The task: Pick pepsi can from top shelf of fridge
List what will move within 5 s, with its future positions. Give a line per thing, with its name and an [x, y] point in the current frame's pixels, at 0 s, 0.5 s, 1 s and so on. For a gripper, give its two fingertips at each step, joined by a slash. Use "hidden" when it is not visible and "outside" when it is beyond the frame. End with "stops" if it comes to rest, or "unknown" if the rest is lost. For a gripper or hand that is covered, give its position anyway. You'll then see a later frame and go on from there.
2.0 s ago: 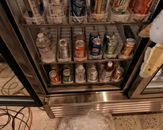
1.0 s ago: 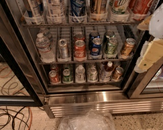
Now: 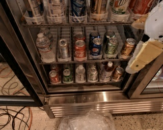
robot gripper with yellow fingers: [128, 71]/[132, 25] [105, 70]/[119, 19] [89, 71]/[107, 18] [80, 73]/[98, 20] [78, 72]/[97, 19] [78, 73]/[96, 19] [78, 73]/[96, 19] [67, 66]/[91, 20] [59, 58]/[88, 22] [54, 51]/[86, 23] [52, 48]/[85, 23]

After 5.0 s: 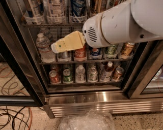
robot gripper with yellow fingers: [52, 48]/[85, 23] [50, 42]/[84, 21] [52, 38]/[86, 22] [54, 36]/[88, 22] [53, 34]/[87, 19] [53, 34]/[87, 19] [53, 34]/[87, 19] [47, 21]/[82, 9] [42, 10]/[77, 1] [39, 6]/[74, 0] [44, 3]/[78, 1]

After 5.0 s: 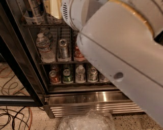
robot gripper with yellow fingers: [44, 3]/[78, 1] [43, 3]/[76, 1] [43, 1]/[73, 0] [45, 0]/[68, 0] [39, 1]/[73, 0] [38, 1]/[73, 0] [38, 1]/[73, 0] [47, 5]/[79, 5] [52, 11]/[83, 10] [55, 18]/[85, 16] [58, 18]/[87, 16]

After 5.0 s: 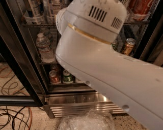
robot gripper with yellow fingers: [58, 18]/[87, 16] [52, 15]/[83, 12] [48, 12]/[79, 9] [52, 13]/[82, 11] [55, 15]/[85, 13] [60, 17]/[87, 15] [63, 17]/[89, 16] [64, 15]/[91, 14] [65, 10]/[92, 9] [66, 7]/[93, 7] [66, 7]/[92, 7]

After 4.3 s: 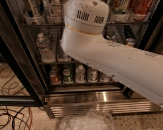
robot gripper with yellow fingers: [66, 7]/[93, 7] [66, 7]/[92, 7] [67, 7]/[91, 7] [68, 7]/[89, 7] [71, 7]/[86, 7] [71, 7]/[86, 7] [69, 6]/[85, 6] [69, 5]/[84, 5] [67, 5]/[83, 5] [64, 5]/[80, 5] [62, 5]/[78, 5]

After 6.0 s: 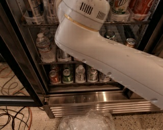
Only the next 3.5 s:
blue pepsi can: hidden hidden hidden [62, 16] [60, 17] [57, 22] [49, 43] [43, 60]
robot gripper with yellow fingers: [61, 0]/[77, 0] [58, 0]/[75, 0] [57, 0]/[75, 0] [53, 13]/[72, 9] [49, 19]/[70, 13] [44, 27]/[67, 20] [34, 50]/[61, 41] [26, 68]/[56, 58]

